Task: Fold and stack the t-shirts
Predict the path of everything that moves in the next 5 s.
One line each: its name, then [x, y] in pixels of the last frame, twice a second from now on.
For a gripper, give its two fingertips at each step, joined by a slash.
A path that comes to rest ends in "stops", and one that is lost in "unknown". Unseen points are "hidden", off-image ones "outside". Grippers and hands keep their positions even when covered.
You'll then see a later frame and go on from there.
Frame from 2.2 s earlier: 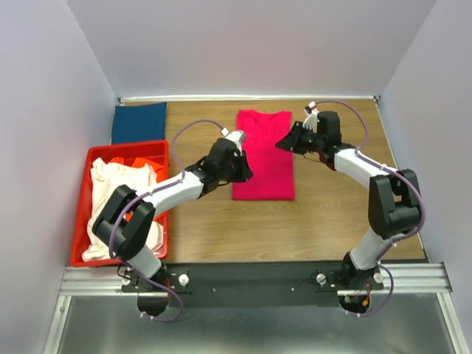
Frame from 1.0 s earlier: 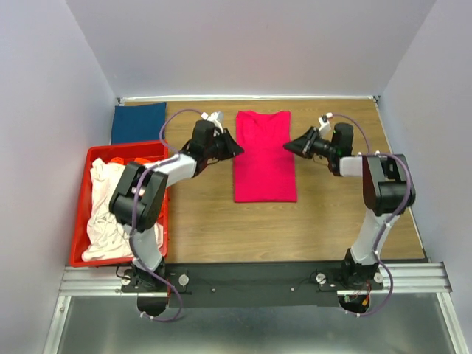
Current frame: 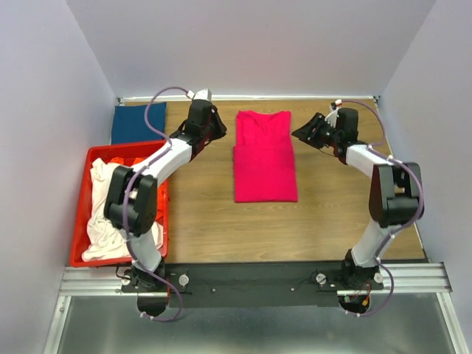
pink t-shirt: [265, 157] [265, 157] [265, 157] [265, 157] [265, 157] [265, 157] [264, 159] [256, 198] [256, 179] [259, 167] [258, 161]
robot's left gripper: [223, 130]/[225, 129] [221, 184]/[231, 185] [223, 188]/[233, 188] [228, 191]/[237, 192] [232, 196]/[243, 198] [235, 198]/[243, 199] [241, 203]/[241, 203] [233, 245]/[233, 245] [228, 189]/[228, 189] [229, 165]/[229, 165] [234, 178]/[234, 178]
robot's right gripper: [292, 134]/[299, 139] [287, 191]/[299, 192] [289, 197]/[299, 198] [291, 198]/[291, 198] [290, 198]/[290, 198] [290, 197]/[290, 197] [290, 200]/[290, 200] [288, 231]/[288, 231] [285, 176]/[285, 176] [285, 149]/[285, 149] [288, 169]/[288, 169]

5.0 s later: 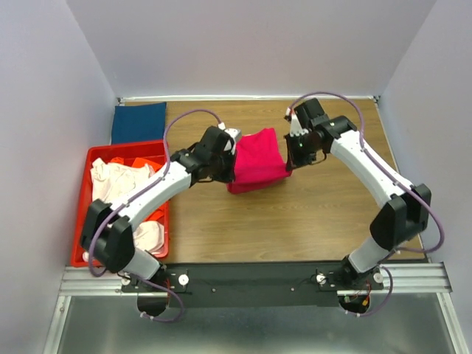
pink t-shirt: [258, 161] [264, 201] [263, 196] [258, 182] [259, 175] [258, 167] [257, 162] [255, 159] [249, 156] [249, 156] [245, 151]
robot's left gripper: [234, 178]/[234, 178] [250, 235]/[250, 235] [241, 205]/[241, 205] [235, 178]/[235, 178] [236, 158]/[236, 158] [236, 152]/[236, 152] [234, 148]/[234, 148] [231, 151]/[231, 151] [227, 140]/[227, 140] [222, 146]/[222, 146] [218, 137]/[221, 135]
robot's right gripper: [288, 169]/[288, 169] [297, 225]/[297, 225] [289, 195]/[289, 195] [281, 171]/[281, 171] [284, 156]/[284, 156] [280, 152]/[280, 152] [277, 146]/[277, 146] [271, 145]/[273, 144] [267, 133]/[271, 133] [265, 134]/[274, 134] [267, 136]/[276, 135]

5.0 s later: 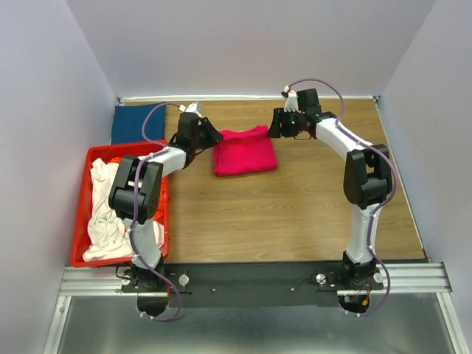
pink t-shirt: [245, 151] [245, 151] [245, 151] [250, 142] [249, 143] [248, 142] [240, 142] [240, 144] [240, 144] [240, 143] [241, 139]
robot's left gripper: [218, 137]/[221, 135] [220, 132]/[221, 132] [227, 142]/[227, 142] [216, 137]/[216, 137] [231, 120]/[235, 120] [223, 141]/[226, 140] [213, 141]/[217, 140] [224, 160]/[227, 158] [215, 157]/[217, 155] [209, 148]/[211, 146] [217, 129]/[220, 127]
robot's right gripper: [267, 136]/[276, 135] [260, 141]/[265, 140] [252, 135]/[255, 136] [263, 128]/[265, 130] [264, 117]/[266, 119] [260, 135]/[262, 138] [266, 130]/[268, 134] [249, 148]/[252, 153] [256, 144]/[258, 149] [227, 156]/[230, 161] [237, 130]/[240, 134]

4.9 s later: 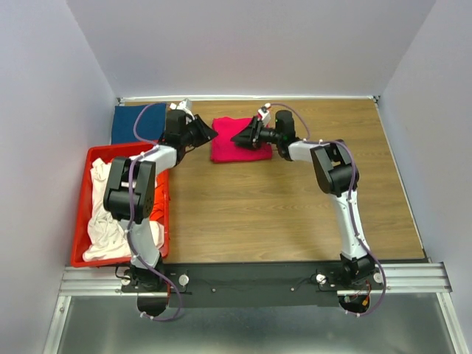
pink t-shirt: [241, 139] [241, 139] [241, 139] [241, 139] [244, 142] [248, 145] [249, 147] stops
robot's left gripper: [214, 134]/[217, 132] [224, 124]/[226, 123] [216, 129]/[219, 127] [201, 101]/[205, 99] [170, 125]/[185, 121] [160, 145]/[182, 141] [170, 156]/[191, 153] [174, 158]/[194, 155] [189, 158]/[206, 152] [202, 155]/[217, 147] [216, 162]/[230, 153]
robot's right gripper: [232, 140]/[234, 144] [255, 109]/[257, 113] [257, 116]/[261, 121] [252, 114]/[257, 117] [250, 154]/[255, 157] [248, 158]/[256, 158] [223, 165]/[231, 160] [225, 170]/[229, 166] [226, 172]/[226, 172] [229, 172]/[229, 172] [230, 166]/[230, 166]

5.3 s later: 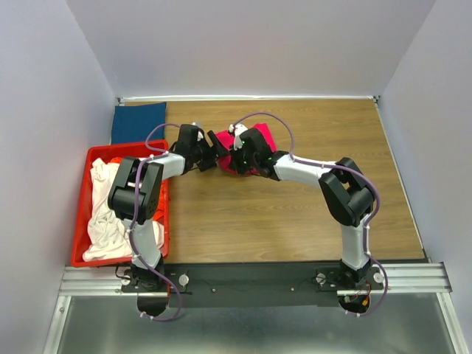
pink t-shirt: [246, 148] [246, 148] [231, 137] [189, 118] [170, 115] [155, 112] [142, 114] [131, 119] [128, 122] stops
folded dark blue t-shirt: [139, 123] [139, 123] [139, 123] [139, 123] [139, 123] [136, 123] [132, 124] stops
robot's left gripper: [217, 163]/[230, 153] [225, 160]/[228, 158] [219, 139]/[219, 139] [175, 112]/[175, 112] [154, 99]/[154, 99] [129, 98]/[129, 98] [118, 108]/[118, 108] [100, 109]/[100, 109] [93, 112]/[114, 112] [143, 66]/[169, 65] [100, 131]/[132, 123]
robot's right gripper: [230, 166]/[230, 166] [229, 166]/[229, 166] [227, 167]/[238, 162] [264, 175]/[286, 170] [277, 182]/[300, 177] [277, 177]/[301, 172] [279, 180]/[303, 175] [278, 178]/[302, 173] [280, 178]/[304, 174] [303, 149]/[332, 149] [350, 149]/[380, 158]

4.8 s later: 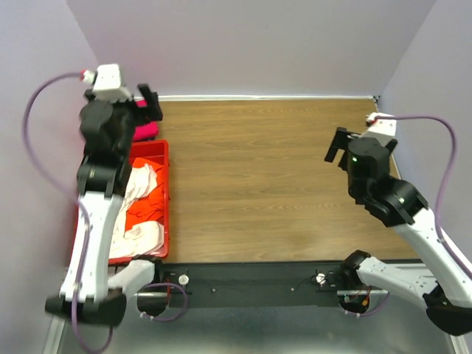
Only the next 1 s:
robot's left gripper: [125, 96]/[156, 93] [98, 162]/[125, 149] [97, 166]/[121, 151]
robot's right gripper: [337, 142]/[367, 149] [356, 157]/[385, 167] [353, 165]/[382, 174]

